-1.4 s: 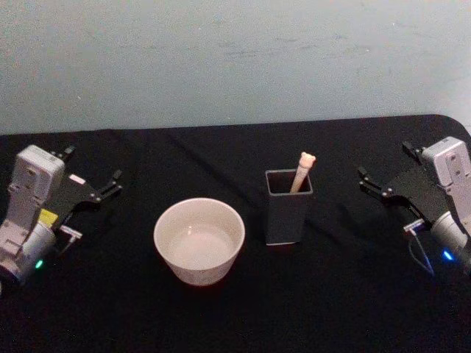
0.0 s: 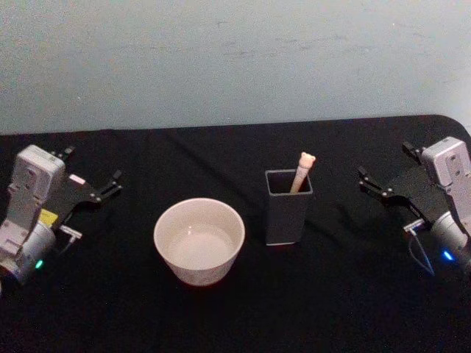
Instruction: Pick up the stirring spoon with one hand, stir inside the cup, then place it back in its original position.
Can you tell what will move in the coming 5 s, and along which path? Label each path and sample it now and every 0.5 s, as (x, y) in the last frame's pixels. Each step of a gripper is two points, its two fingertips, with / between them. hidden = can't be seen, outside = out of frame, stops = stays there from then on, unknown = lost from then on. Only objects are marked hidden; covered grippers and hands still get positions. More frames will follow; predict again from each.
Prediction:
robot's right gripper: (364, 171)/(406, 147) (364, 171)/(406, 147) (362, 169)/(404, 145) (337, 169)/(373, 145) (309, 184)/(335, 155) (292, 177)/(316, 149) (283, 178)/(307, 151) (283, 179)/(307, 151) (287, 173)/(302, 155) (294, 167)/(299, 161) (292, 169)/(297, 162)

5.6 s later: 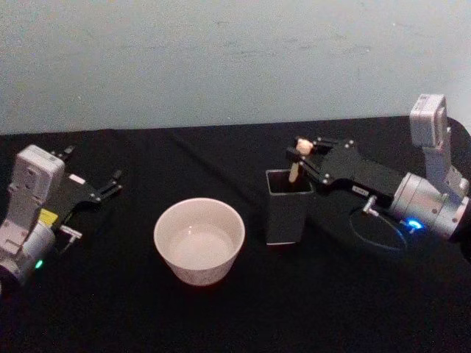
metal spoon with cream bear handle: (294, 176) (272, 171) (251, 167) (230, 163) (212, 196) (200, 214) (208, 210) (222, 215) (206, 231) (198, 224) (207, 209)
robot's right gripper: (292, 149)/(298, 141) (300, 118)/(307, 109) (283, 96)/(290, 87) (228, 136)/(234, 126) (202, 179)/(206, 168) (191, 195)/(196, 184) (199, 191)/(204, 180) (215, 195)/(220, 185) (199, 219)/(202, 207) (185, 203)/(189, 192) (198, 187)/(203, 177)

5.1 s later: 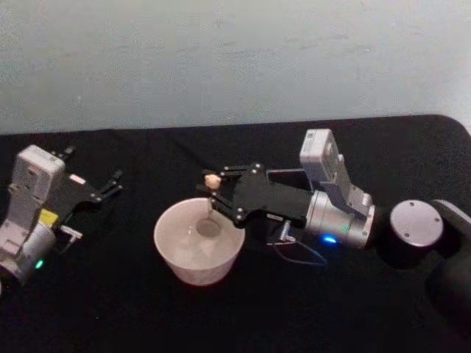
metal spoon with cream bear handle: (210, 207) (223, 215) (209, 235) (200, 215) (208, 202) (215, 213) (211, 229) (199, 222) (208, 210) (221, 215) (213, 229)
robot's right gripper: (202, 186)/(206, 176) (215, 194)/(219, 184) (201, 213)/(205, 202) (187, 196)/(191, 185) (201, 178)/(206, 168) (214, 185)/(219, 175) (203, 209)/(208, 199) (184, 203)/(188, 192) (201, 185)/(206, 176) (217, 187)/(222, 178) (210, 214)/(214, 204)

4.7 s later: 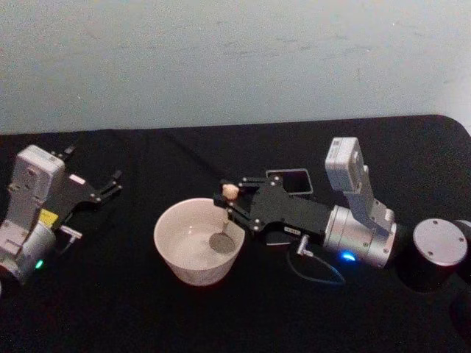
metal spoon with cream bear handle: (225, 220) (205, 235) (198, 225) (202, 209) (213, 193) (243, 150) (278, 133) (293, 137) (293, 151) (289, 180) (288, 192)
robot's right gripper: (218, 197)/(223, 187) (199, 220)/(203, 210) (182, 201)/(187, 190) (196, 185)/(201, 176) (206, 169)/(212, 160) (237, 122)/(244, 112) (279, 103)/(286, 93) (294, 110)/(301, 100) (292, 122)/(298, 113) (284, 156)/(290, 148) (283, 167)/(289, 160)

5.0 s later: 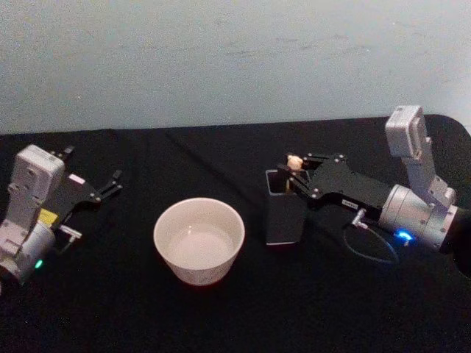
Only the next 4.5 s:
robot's right gripper: (283, 167)/(289, 160) (282, 171)/(288, 164) (278, 174)/(290, 159) (272, 181)/(296, 152) (276, 161)/(305, 128) (326, 119)/(368, 100) (320, 159)/(359, 142) stops

